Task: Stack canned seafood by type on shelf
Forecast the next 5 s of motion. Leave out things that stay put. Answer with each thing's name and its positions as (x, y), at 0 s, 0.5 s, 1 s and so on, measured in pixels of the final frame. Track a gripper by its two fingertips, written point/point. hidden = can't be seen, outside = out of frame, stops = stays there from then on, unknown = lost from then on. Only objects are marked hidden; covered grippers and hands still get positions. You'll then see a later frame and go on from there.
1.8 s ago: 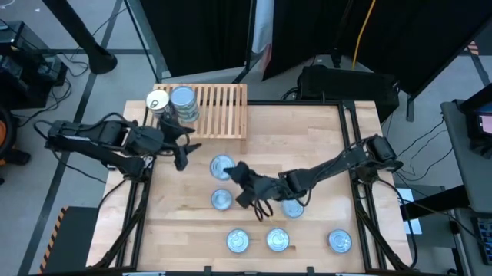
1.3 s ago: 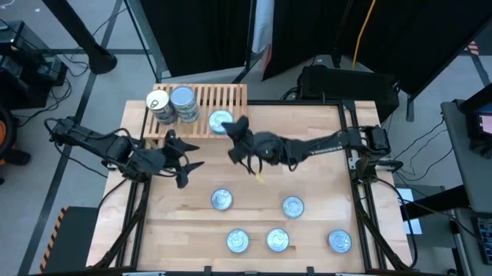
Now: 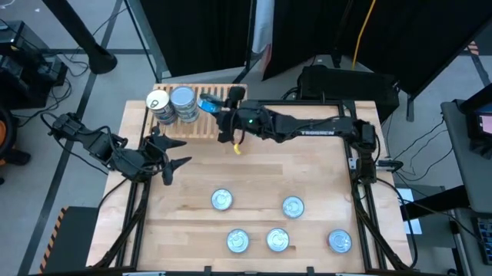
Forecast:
blue tuna can: (208, 104) (211, 105) (210, 106) (210, 107) (211, 108) (212, 109) stops
robot's right gripper: (211, 110)/(212, 102) (213, 110)/(215, 103) (212, 111)/(214, 104) (207, 111)/(210, 101) (208, 114)/(209, 106) (210, 111)/(212, 103) (209, 115)/(212, 105) (206, 123)/(209, 110) (208, 124)/(212, 110) (219, 129)/(220, 126) (217, 119)/(217, 119)

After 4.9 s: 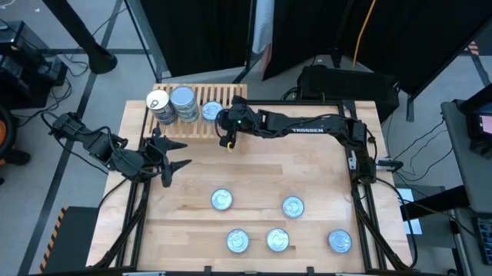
blue tuna can: (293, 207) (293, 207) hidden (293, 207) (293, 207) (293, 207) (293, 207) (298, 208) (305, 209) stops
robot's left gripper: (188, 146)/(192, 160) (193, 152)/(195, 167) (224, 191)/(220, 208) (235, 203)/(231, 219) stops
robot's right gripper: (218, 119)/(218, 119) (244, 150)/(244, 150) (279, 212)/(279, 212) (301, 216)/(301, 216) (300, 214)/(300, 214) (304, 212)/(304, 212) (306, 209)/(306, 209) (309, 211)/(309, 211) (311, 213)/(311, 213) (317, 215)/(317, 215) (300, 240)/(306, 236)

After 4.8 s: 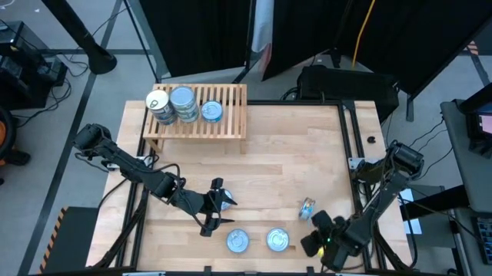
blue tuna can: (307, 209) (307, 206) (308, 203) (309, 195) hidden hidden hidden hidden (251, 155) (226, 125) (210, 108)
robot's left gripper: (237, 205)/(234, 221) (237, 206)/(233, 222) (236, 207)/(233, 223) (236, 207)/(233, 223) (236, 206)/(233, 223) (236, 206)/(232, 222) (239, 201)/(235, 218) (223, 182)/(221, 199) (206, 171)/(205, 188) (189, 166)/(189, 181) (188, 160)/(188, 176)
robot's right gripper: (311, 235)/(313, 233) (295, 226)/(308, 220) (304, 213)/(319, 208) (317, 210)/(332, 204) (305, 191)/(320, 186) (304, 197)/(316, 193) (307, 198)/(312, 195) (281, 190)/(285, 185) (245, 150)/(248, 143) (216, 121)/(216, 114) (210, 110)/(210, 105)

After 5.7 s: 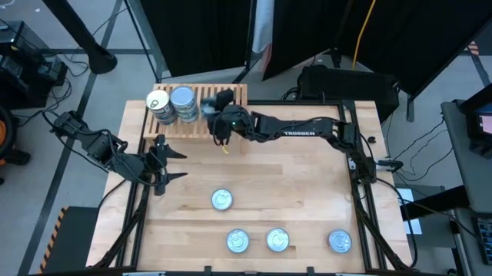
robot's left gripper: (187, 157)/(188, 173) (187, 157)/(188, 173) (187, 157)/(188, 173) (188, 157)/(188, 173) (192, 159)/(192, 176) (203, 186)/(199, 202) (201, 214)/(195, 229) (205, 215)/(201, 231) (214, 226)/(209, 241) (220, 233)/(215, 248) (220, 234)/(215, 249)
robot's right gripper: (210, 109)/(210, 103) (206, 116)/(208, 102) (204, 116)/(207, 101) (208, 142)/(210, 124) (272, 207)/(279, 191) (275, 236)/(282, 224) (240, 232)/(240, 229) (249, 233)/(249, 233) (249, 238)/(249, 238) (251, 234)/(251, 234) (252, 229)/(252, 229)

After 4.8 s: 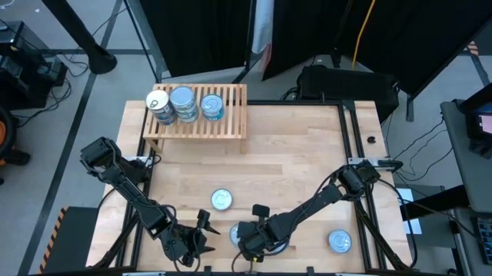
blue tuna can: (241, 235) (242, 233) (245, 231) (248, 230) (252, 229) (254, 227) (254, 228) (252, 225) (251, 225) (253, 227) (255, 228)
robot's left gripper: (220, 234)/(215, 249) (220, 235)/(215, 250) (221, 235)/(215, 250) (224, 234)/(218, 248) (227, 232)/(221, 245) (233, 224)/(228, 237) (237, 221)/(230, 233) (242, 223)/(235, 233) (246, 214)/(241, 226) (252, 214)/(245, 228) (255, 218)/(245, 232)
robot's right gripper: (251, 231)/(251, 231) (254, 230)/(254, 230) (257, 230)/(257, 230) (260, 230)/(260, 230) (261, 230)/(261, 230) (260, 230)/(260, 230) (263, 228)/(263, 228) (258, 219)/(258, 219) (261, 218)/(261, 218) (270, 217)/(270, 217) (270, 219)/(270, 219)

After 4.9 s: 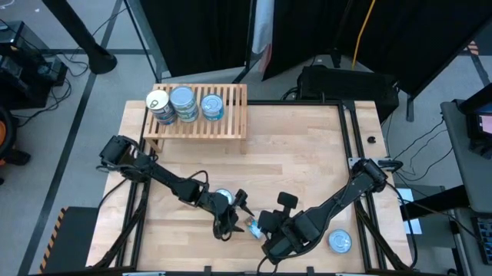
blue tuna can: (254, 228) (256, 228) (255, 227) (246, 199) (225, 134) (214, 97) (213, 97) (211, 97) (210, 99) (210, 101) (211, 103)
robot's left gripper: (253, 216)/(243, 231) (259, 218)/(249, 232) (256, 222)/(250, 230) (245, 206)/(242, 213) (221, 125)/(223, 132) (211, 94)/(213, 101) (213, 95)/(214, 101) (209, 93)/(210, 99) (209, 96)/(209, 102) (209, 93)/(210, 105) (208, 95)/(209, 109)
robot's right gripper: (270, 219)/(270, 219) (270, 219)/(270, 219) (270, 220)/(270, 220) (274, 208)/(274, 208) (276, 199)/(276, 199) stops

